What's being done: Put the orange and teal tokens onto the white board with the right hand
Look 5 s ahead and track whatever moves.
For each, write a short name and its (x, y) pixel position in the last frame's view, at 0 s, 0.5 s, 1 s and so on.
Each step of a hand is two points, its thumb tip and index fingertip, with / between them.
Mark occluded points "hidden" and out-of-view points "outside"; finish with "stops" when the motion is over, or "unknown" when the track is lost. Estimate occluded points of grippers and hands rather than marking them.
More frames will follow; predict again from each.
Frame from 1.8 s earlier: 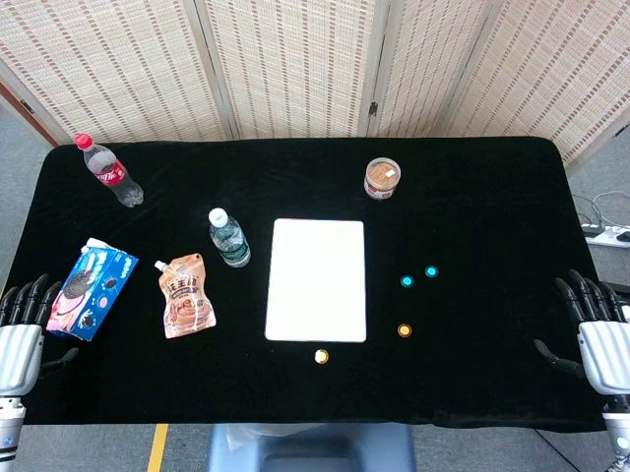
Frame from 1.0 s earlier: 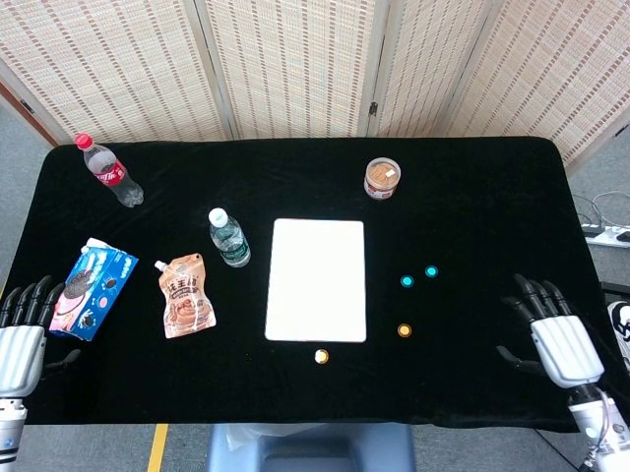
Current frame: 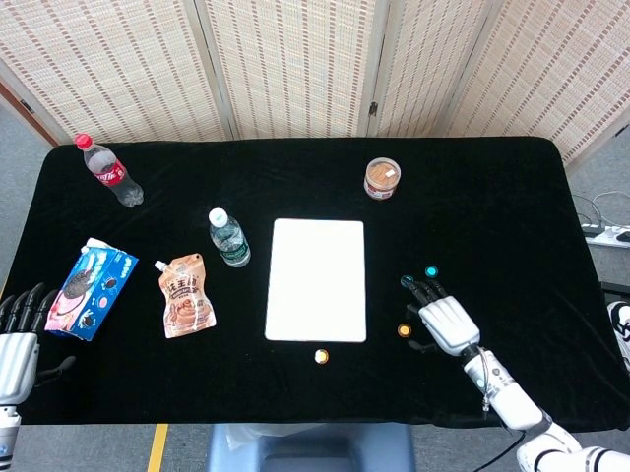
orange round token: (405, 330) (405, 330) (405, 330) (405, 330) (404, 329) (345, 324) (316, 317) stops
right robot hand: (409, 342)/(408, 317) (408, 340)/(406, 319) (405, 340)/(401, 314) (404, 338)/(402, 320) (403, 337)/(402, 321) (345, 334)/(342, 316) (318, 324)/(312, 306) (324, 333)/(309, 313) (326, 352)/(314, 337) (325, 362)/(316, 350) (325, 362)/(313, 349)

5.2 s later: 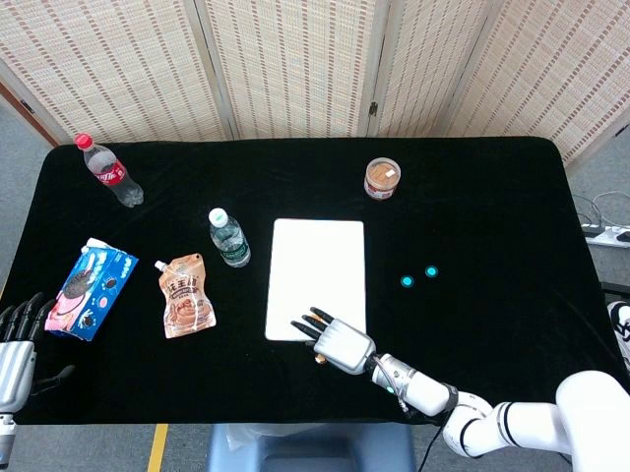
orange round token: (321, 356) (320, 354) (333, 325) (336, 318) stops
teal round token: (407, 281) (407, 281) (407, 281) (407, 281) (407, 281) hidden (407, 281) (407, 281) (407, 281) (399, 284) (359, 286)
left robot hand: (74, 367)/(55, 300) (74, 368)/(55, 301) (76, 367)/(57, 300) (76, 367)/(57, 300) (77, 366)/(58, 299) (81, 364)/(64, 298) (85, 364)/(71, 297) stops
right robot hand: (325, 362)/(313, 349) (324, 360)/(313, 346) (340, 331)/(326, 318) (343, 323)/(329, 309) (351, 315)/(335, 296) (384, 296)/(367, 270) (412, 289)/(401, 266) (412, 289)/(404, 271) (411, 288)/(404, 273) (403, 290)/(396, 275) (363, 294)/(354, 278)

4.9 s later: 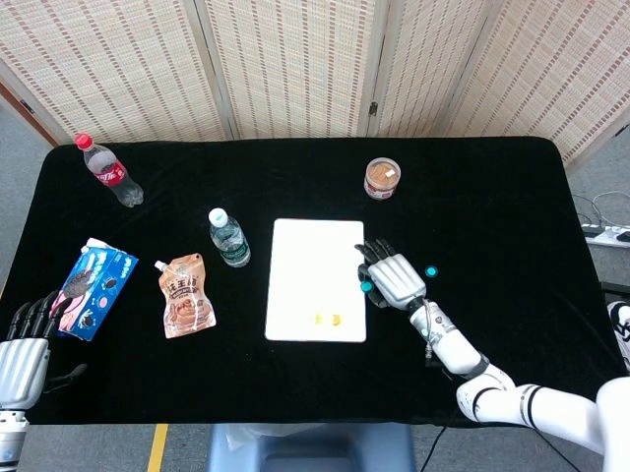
teal round token: (366, 286) (329, 285) (318, 285) stops
teal round token: (431, 271) (431, 271) (431, 271) (431, 271) (431, 271) (431, 271) (431, 271) (428, 272) (406, 275) (364, 282) (339, 286)
right robot hand: (370, 294)/(361, 278) (335, 292)/(324, 277) (324, 292)/(312, 275) (357, 276)/(341, 244) (408, 278)/(397, 254) (438, 279)/(431, 261) (435, 279)/(429, 263) (432, 279)/(426, 264) (410, 282)/(403, 267) (368, 289)/(360, 274) (344, 293)/(334, 279)

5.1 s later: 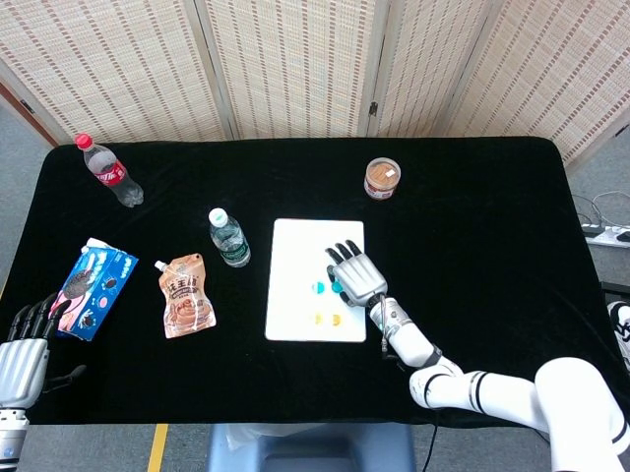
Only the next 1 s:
right robot hand: (342, 293)/(332, 279) (340, 293)/(322, 267) (408, 269)/(394, 226)

